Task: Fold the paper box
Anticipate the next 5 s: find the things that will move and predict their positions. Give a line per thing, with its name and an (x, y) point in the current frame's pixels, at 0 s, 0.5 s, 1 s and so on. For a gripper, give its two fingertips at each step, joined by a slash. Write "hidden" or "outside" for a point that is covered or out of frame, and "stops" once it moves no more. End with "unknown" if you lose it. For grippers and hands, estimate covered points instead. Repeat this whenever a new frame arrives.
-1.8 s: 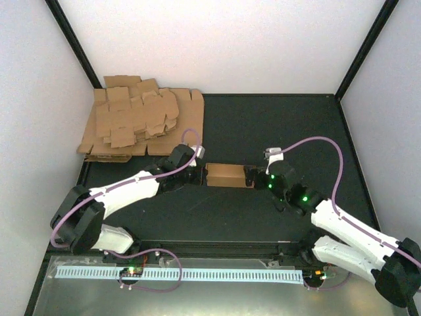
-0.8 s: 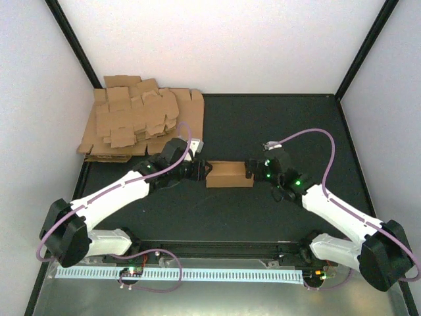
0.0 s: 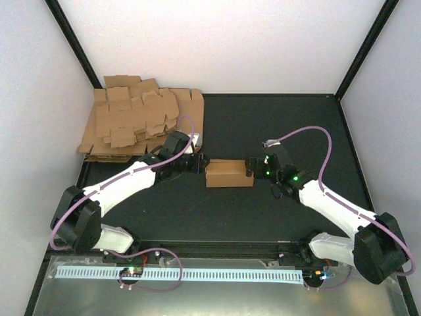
brown cardboard box: (230, 173) (230, 174) (230, 174) (230, 174) (230, 174) (230, 180) (231, 184) stops
robot's left gripper: (199, 161)/(209, 162) (200, 167)/(208, 168) (198, 155)/(213, 156) (194, 154)/(206, 155) (199, 155)/(212, 156) (196, 168)/(208, 169) (196, 170)/(209, 170) (200, 178)/(213, 178) (197, 174)/(212, 176) (207, 171)/(208, 171) (231, 190)/(231, 190)
robot's right gripper: (246, 162)/(269, 163) (246, 161)/(269, 162) (243, 152)/(267, 152) (245, 156)/(269, 155) (246, 158)/(271, 157) (246, 159)/(271, 158) (247, 162)/(271, 163) (246, 164)/(269, 165) (247, 159)/(271, 157) (256, 148)/(256, 148) (242, 155)/(243, 155)

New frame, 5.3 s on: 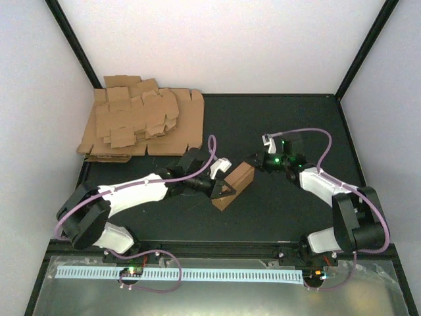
robot's left gripper: (235, 192)/(235, 192) (235, 196)/(235, 196) (236, 196)/(236, 196) (234, 186)/(234, 187) (226, 189)/(227, 189) (224, 201)/(224, 201) (224, 189)/(224, 189) (223, 196)/(223, 196) (223, 197)/(223, 197) (222, 194)/(223, 194) (223, 199)/(223, 199)

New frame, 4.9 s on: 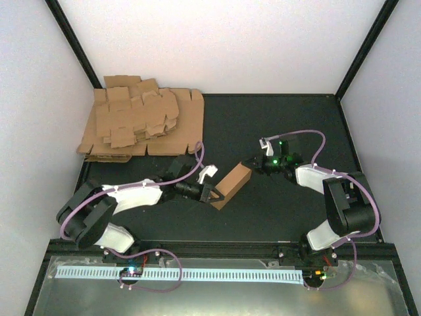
robot's left gripper: (223, 198)/(223, 198) (223, 199)/(223, 199) (223, 198)/(223, 198) (223, 198)/(223, 198) (223, 198)/(223, 198) (223, 196)/(224, 196) (224, 186)/(225, 187) (224, 195)/(225, 195) (216, 180)/(224, 184) (213, 168)/(228, 186) (212, 179)/(221, 192)
robot's right gripper: (242, 163)/(243, 163) (241, 159)/(242, 160) (240, 163)/(240, 163) (239, 161)/(239, 161) (241, 158)/(241, 159) (239, 160)/(240, 161) (241, 159)/(241, 160) (240, 161)/(240, 161) (243, 157)/(246, 158) (245, 155)/(252, 157) (255, 148)/(264, 148)

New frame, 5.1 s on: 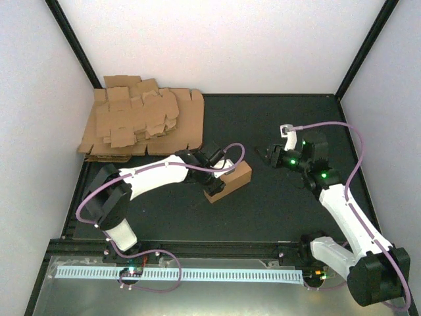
brown cardboard box: (228, 182) (225, 157) (243, 161) (262, 166) (264, 169) (262, 171) (264, 170) (268, 166) (284, 157) (291, 153) (291, 153)
robot's left gripper: (213, 180)/(221, 191) (208, 157)/(217, 169) (225, 141)/(230, 152) (253, 162)/(254, 175) (253, 170)/(257, 193) (209, 175)/(226, 195) (174, 167)/(197, 175) (173, 168)/(196, 174) (174, 167)/(196, 172) (151, 158)/(175, 159) (142, 168)/(166, 167)
robot's right gripper: (255, 148)/(264, 148) (262, 148)/(272, 149) (286, 144)/(298, 145) (312, 147)/(324, 150) (303, 145)/(316, 148) (274, 158)/(281, 157) (241, 178)/(241, 177) (251, 180)/(251, 180) (262, 163)/(269, 163) (273, 153)/(299, 155) (275, 162)/(300, 163)

